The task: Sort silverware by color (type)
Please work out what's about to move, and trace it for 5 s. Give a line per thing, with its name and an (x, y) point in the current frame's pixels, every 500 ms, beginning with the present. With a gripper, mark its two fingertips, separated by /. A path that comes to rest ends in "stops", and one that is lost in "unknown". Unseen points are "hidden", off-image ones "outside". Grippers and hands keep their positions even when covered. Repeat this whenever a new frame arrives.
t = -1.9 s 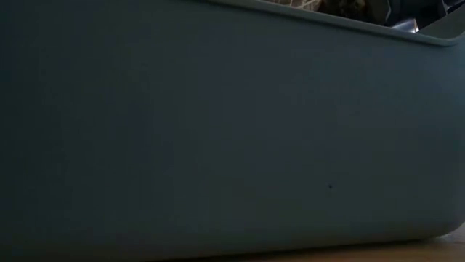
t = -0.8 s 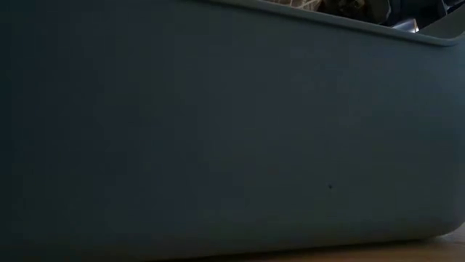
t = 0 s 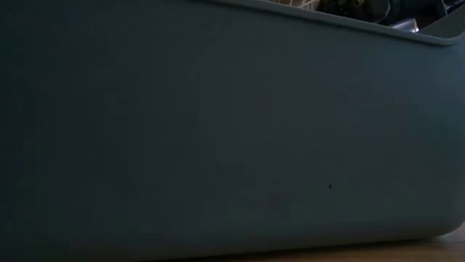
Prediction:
black robot gripper: (291, 33)/(305, 44) (291, 33)/(305, 44) (292, 35)/(307, 45) (292, 35)/(307, 45) (292, 35)/(307, 45) (294, 36)/(308, 47) (295, 38)/(310, 48) (297, 40)/(310, 49) stops

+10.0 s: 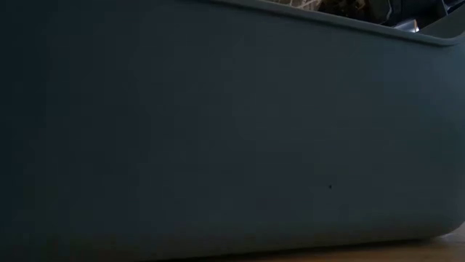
black robot gripper: (298, 39)/(305, 45) (299, 40)/(304, 44) (307, 43)/(310, 45) (319, 46)/(322, 49) (337, 49)/(340, 52) (373, 55)/(376, 58) (385, 65)/(389, 69) (383, 65)/(392, 72) (381, 65)/(396, 74) (343, 51)/(357, 60) (291, 31)/(305, 39)

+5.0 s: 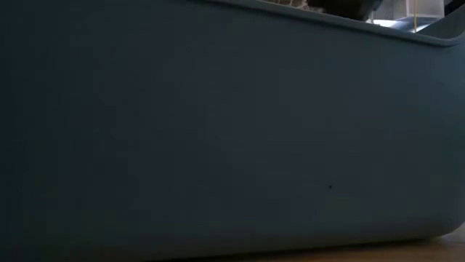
black robot gripper: (291, 31)/(305, 39) (264, 25)/(278, 33) (267, 31)/(281, 40) (269, 36)/(283, 44) (269, 36)/(283, 45) (266, 35)/(280, 44) (258, 31)/(273, 40) (251, 28)/(265, 36) stops

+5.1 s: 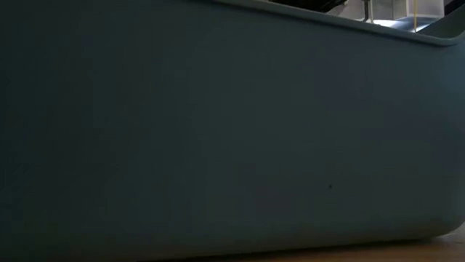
black robot gripper: (251, 28)/(265, 36) (251, 28)/(265, 36) (253, 29)/(267, 38) (253, 29)/(267, 38) (253, 29)/(267, 38) (253, 29)/(267, 38) (255, 30)/(265, 37) (258, 32)/(262, 35) (259, 32)/(262, 35) (279, 34)/(282, 37) (295, 36)/(298, 39)

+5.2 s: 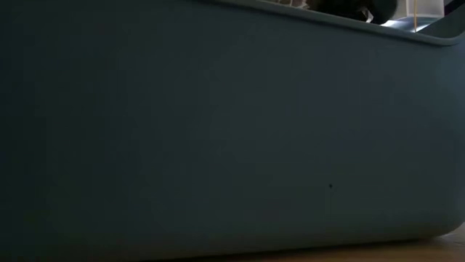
black robot gripper: (299, 36)/(302, 39) (314, 35)/(317, 38) (343, 48)/(346, 51) (352, 55)/(355, 58) (359, 55)/(362, 57) (362, 55)/(365, 58) (362, 55)/(365, 58) (356, 53)/(366, 59) (344, 44)/(359, 54) outside outside

